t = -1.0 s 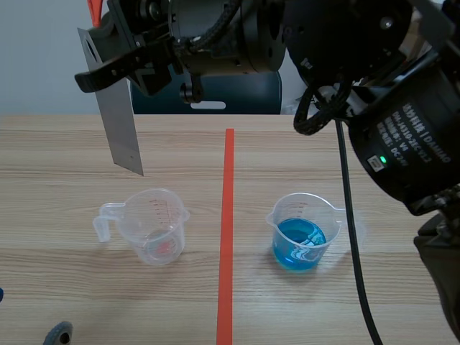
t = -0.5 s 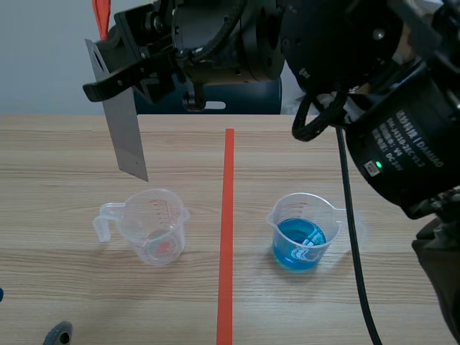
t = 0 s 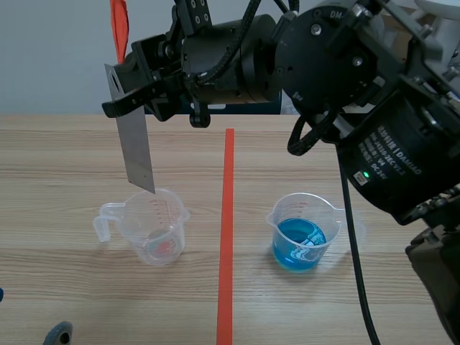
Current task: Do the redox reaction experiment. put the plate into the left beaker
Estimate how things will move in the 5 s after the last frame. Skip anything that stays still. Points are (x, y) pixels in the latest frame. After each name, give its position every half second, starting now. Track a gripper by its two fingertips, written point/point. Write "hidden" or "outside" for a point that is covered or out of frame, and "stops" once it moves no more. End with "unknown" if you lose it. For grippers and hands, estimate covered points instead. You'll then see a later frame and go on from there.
metal plate with red ribbon: (132, 129) (134, 149) (147, 170) (161, 186) (159, 197) (166, 199) (171, 199) stops
robot's right gripper: (121, 76)/(122, 76) (123, 101)/(125, 101) (139, 126)/(140, 125) (155, 148)/(156, 148) (152, 161)/(153, 160) (155, 165)/(160, 162) (130, 189)/(175, 146) stops

